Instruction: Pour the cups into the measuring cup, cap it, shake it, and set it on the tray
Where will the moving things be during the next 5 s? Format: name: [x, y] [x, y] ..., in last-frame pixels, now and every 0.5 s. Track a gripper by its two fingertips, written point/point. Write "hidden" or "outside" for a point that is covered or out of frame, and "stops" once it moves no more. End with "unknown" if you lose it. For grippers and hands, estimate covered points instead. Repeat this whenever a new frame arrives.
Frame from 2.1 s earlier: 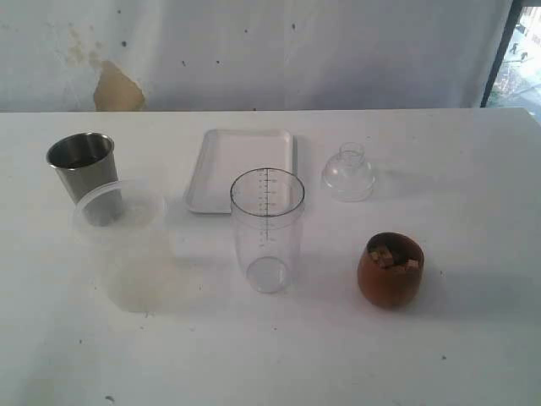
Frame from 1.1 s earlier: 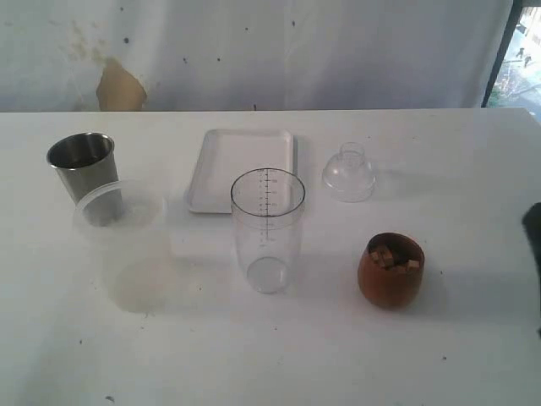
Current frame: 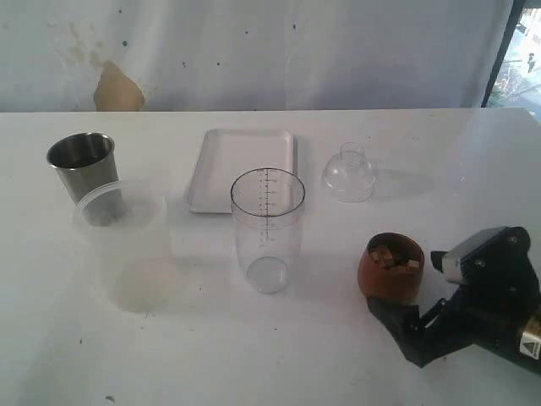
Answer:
brown wooden cup: [391, 271] [391, 271] [389, 263] [395, 257] [392, 229] [374, 140] [329, 87] [305, 108] [285, 125] stops
small notched wooden block: [406, 266] [406, 266] [404, 260] [408, 254] [402, 225] [406, 172] hidden hidden hidden hidden [293, 159]
brown wooden pieces: [387, 259] [387, 259] [385, 252] [390, 246] [388, 219] [366, 134] [321, 79] hidden hidden [267, 263] [267, 267]
robot's right gripper: [372, 301]/[430, 259] [358, 279]/[412, 243] [351, 271]/[402, 238] [356, 262]/[397, 234] [348, 251]/[385, 221] [334, 132]/[376, 99] [277, 133]/[300, 78] [268, 144]/[274, 83] [275, 150]/[259, 93] [281, 145]/[253, 96] [287, 135]/[248, 101]

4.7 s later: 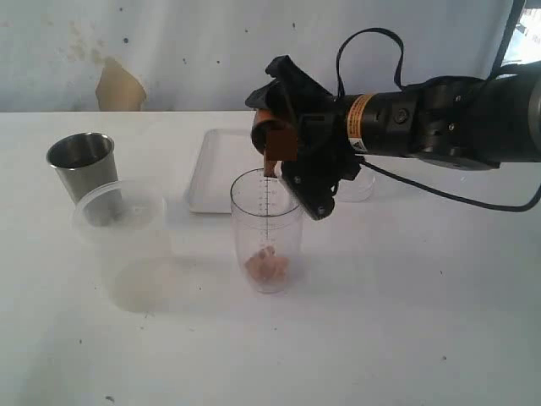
brown wooden cup: [283, 121] [284, 120] [278, 112] [281, 81] [316, 44] [417, 18] [335, 49] [307, 86] [289, 108] [325, 125] [399, 138]
small notched wooden block: hidden [295, 158] [318, 232] [337, 269] [351, 287] stops
gold coin: hidden [281, 151] [278, 229] [277, 248] stops
robot's right gripper: [283, 141]/[251, 97] [288, 132]/[246, 104] [279, 119]/[231, 100] [285, 120]/[237, 100] [303, 58]/outside [365, 64]/[402, 8] [306, 78]/[307, 8] [302, 119]/[266, 79] [285, 123]/[235, 108] [275, 91]/[246, 39] [449, 129]/[501, 117]

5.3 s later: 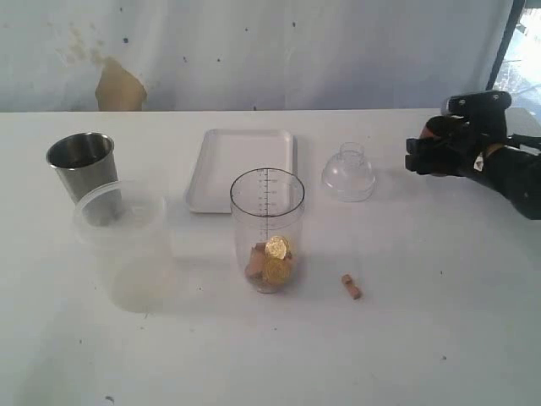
brown wooden cup: [444, 146] [439, 153] [434, 161] [433, 162] [433, 162] [433, 162] hidden hidden [433, 162] stops
robot's right gripper: [409, 146]/[451, 138] [405, 151]/[446, 144] [393, 156]/[443, 148] [420, 106]/[477, 96] [466, 53]/[505, 54] [364, 217]/[391, 214] [345, 267]/[368, 263] [335, 289]/[357, 283] [336, 275]/[358, 266] [334, 297]/[353, 286] [360, 205]/[366, 202]

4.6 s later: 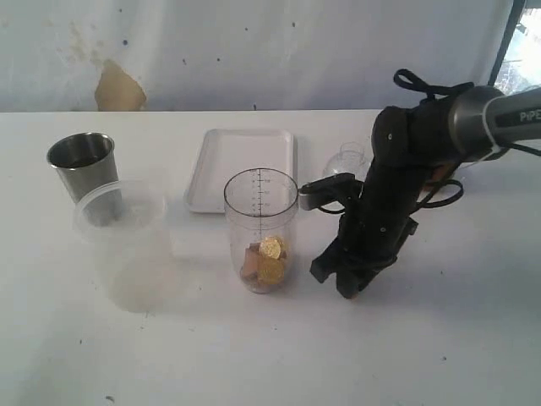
small notched wooden block: [349, 291] hidden hidden hidden [277, 261] stops
robot's right gripper: [340, 295]/[354, 287] [336, 151]/[343, 149] [258, 179]/[265, 177] [245, 175]/[278, 164] [245, 93]/[275, 84] outside outside outside outside outside outside

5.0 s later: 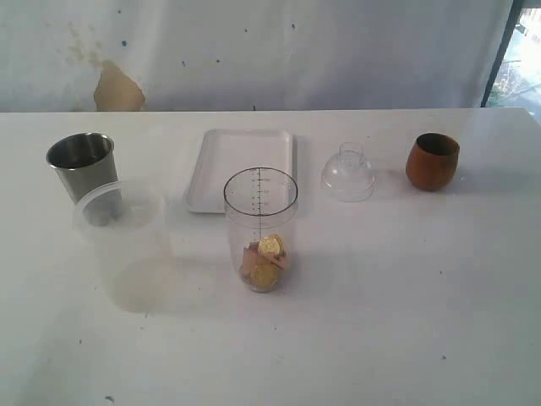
robot's left gripper: outside outside outside outside outside outside outside outside outside/[49, 201] [41, 198]/[104, 211] [72, 175]/[128, 191]

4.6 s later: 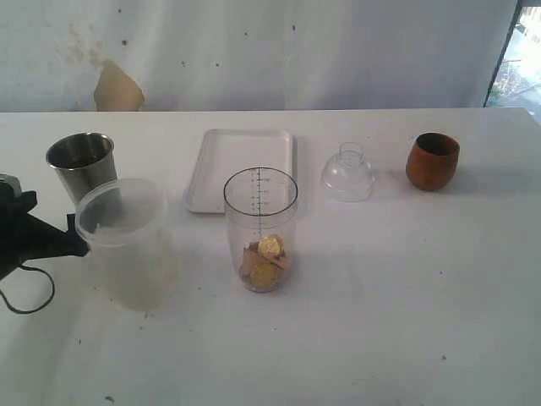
stainless steel cup: [85, 178] [86, 177] [86, 177] [87, 177] [87, 173] [84, 143] [109, 78] [143, 38] [198, 83] [217, 98] [224, 94]
robot's left gripper: [45, 194]/[107, 207] [76, 172]/[131, 186] [85, 162]/[138, 177] [90, 160]/[132, 171] [89, 160]/[131, 171] [70, 121]/[117, 133] [62, 31]/[111, 45] outside/[194, 13] [204, 57]/[242, 82] [223, 68]/[255, 110] [231, 48]/[262, 100]

